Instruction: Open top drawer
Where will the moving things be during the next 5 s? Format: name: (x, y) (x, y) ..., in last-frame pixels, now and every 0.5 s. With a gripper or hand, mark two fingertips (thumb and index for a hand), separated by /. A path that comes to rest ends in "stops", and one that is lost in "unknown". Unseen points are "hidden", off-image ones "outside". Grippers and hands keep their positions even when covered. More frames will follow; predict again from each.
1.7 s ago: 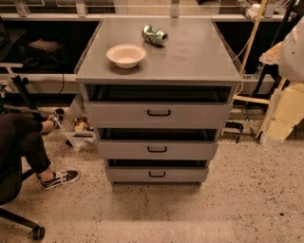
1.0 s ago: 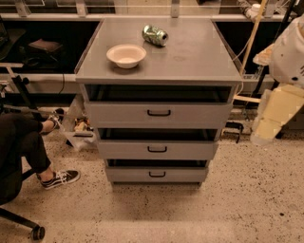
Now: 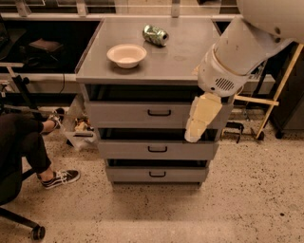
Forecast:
robot gripper with yellow fingers: (191, 140)/(193, 72) (189, 137)/(194, 71) (189, 123)/(197, 62) (192, 110)/(201, 54) (191, 110)/(198, 58) (185, 117)/(191, 69) (175, 121)/(181, 78) (179, 125)/(185, 81) (187, 133)/(194, 88) (178, 131)/(186, 86) (170, 128)/(178, 84)

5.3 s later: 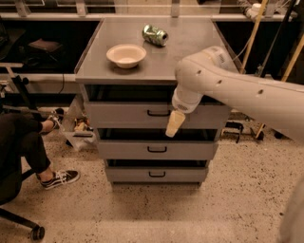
robot gripper with yellow fingers: (170, 135)/(176, 94) (170, 141)/(176, 103) (168, 136)/(174, 101) (169, 134)/(174, 102) (171, 130)/(175, 105) (174, 125)/(177, 108) (177, 121)/(178, 112) (177, 122)/(179, 114) (178, 123)/(180, 115) stops

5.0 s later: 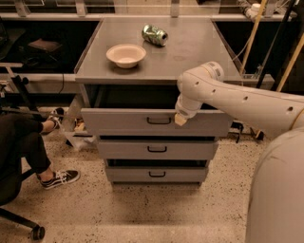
gray drawer with black handle: (158, 111) (158, 113) (158, 114) (158, 114) (158, 114) (159, 115) (159, 116) stops
robot gripper with yellow fingers: (179, 124)/(181, 117) (180, 128)/(182, 120) (181, 129)/(182, 121) (181, 129)/(182, 121) (181, 130)/(182, 122) (181, 131)/(183, 123) (182, 132)/(183, 124) (182, 133)/(183, 125) (182, 134)/(183, 126) stops
human hand: outside outside (1, 140)/(13, 136) outside outside outside outside outside (2, 141)/(19, 145) outside outside

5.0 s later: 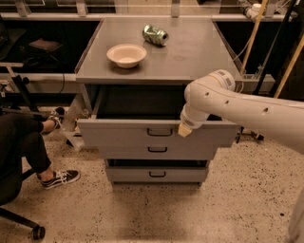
gray drawer with black handle: (159, 117) (159, 118) (159, 119) (159, 119) (159, 120) (159, 121) (159, 122) (159, 123) (159, 124) stops
robot gripper with yellow fingers: (182, 135)/(184, 127) (183, 137)/(184, 129) (183, 138)/(184, 130) (183, 139)/(184, 131) (183, 141)/(185, 133) (183, 143)/(185, 134) (184, 144)/(186, 136) (184, 145)/(186, 137) (184, 147)/(186, 138) (185, 149)/(187, 140) (185, 150)/(187, 142)

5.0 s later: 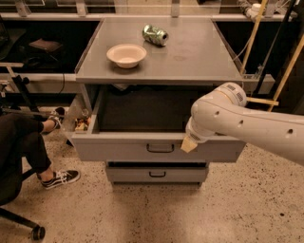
gray drawer with black handle: (159, 125) (159, 126) (159, 127) (159, 127) (159, 128) (159, 129) (159, 129) (159, 129) (159, 131) stops
robot gripper with yellow fingers: (185, 150)/(187, 142) (185, 151)/(187, 143) (186, 153)/(188, 145) (186, 154)/(188, 146) (187, 156)/(189, 147) (187, 157)/(189, 148) (187, 158)/(189, 149) (188, 158)/(190, 149) (188, 160)/(190, 151) (188, 161)/(190, 153) (189, 164)/(191, 155)

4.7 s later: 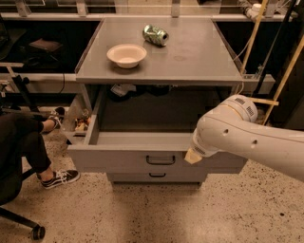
robot gripper with yellow fingers: (189, 162)/(190, 153) (189, 165)/(191, 156) (189, 168)/(191, 159) (190, 168)/(192, 159) (190, 170)/(192, 161) (190, 171)/(193, 162) (190, 172)/(193, 163) (191, 171)/(193, 162) (192, 170)/(194, 160) (194, 177)/(198, 167) (197, 184)/(202, 174)

